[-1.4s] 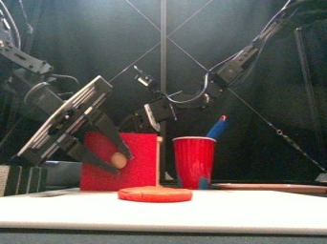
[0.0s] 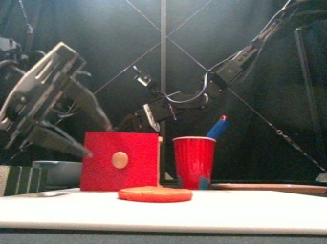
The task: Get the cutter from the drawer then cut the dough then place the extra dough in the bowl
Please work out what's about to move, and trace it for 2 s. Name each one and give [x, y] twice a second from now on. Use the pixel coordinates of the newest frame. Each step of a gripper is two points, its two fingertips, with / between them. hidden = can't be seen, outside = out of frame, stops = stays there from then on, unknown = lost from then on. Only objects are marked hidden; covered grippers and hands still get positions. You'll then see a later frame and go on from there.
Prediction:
robot's left gripper: [85, 137]/[106, 103] [107, 75]/[103, 47] [98, 68]/[93, 46] [95, 69]/[90, 49] [93, 68]/[85, 48]
robot's right gripper: [110, 133]/[110, 133] [108, 111]/[108, 111] [130, 106]/[133, 111] [135, 123]/[137, 127] [126, 138]/[129, 140]

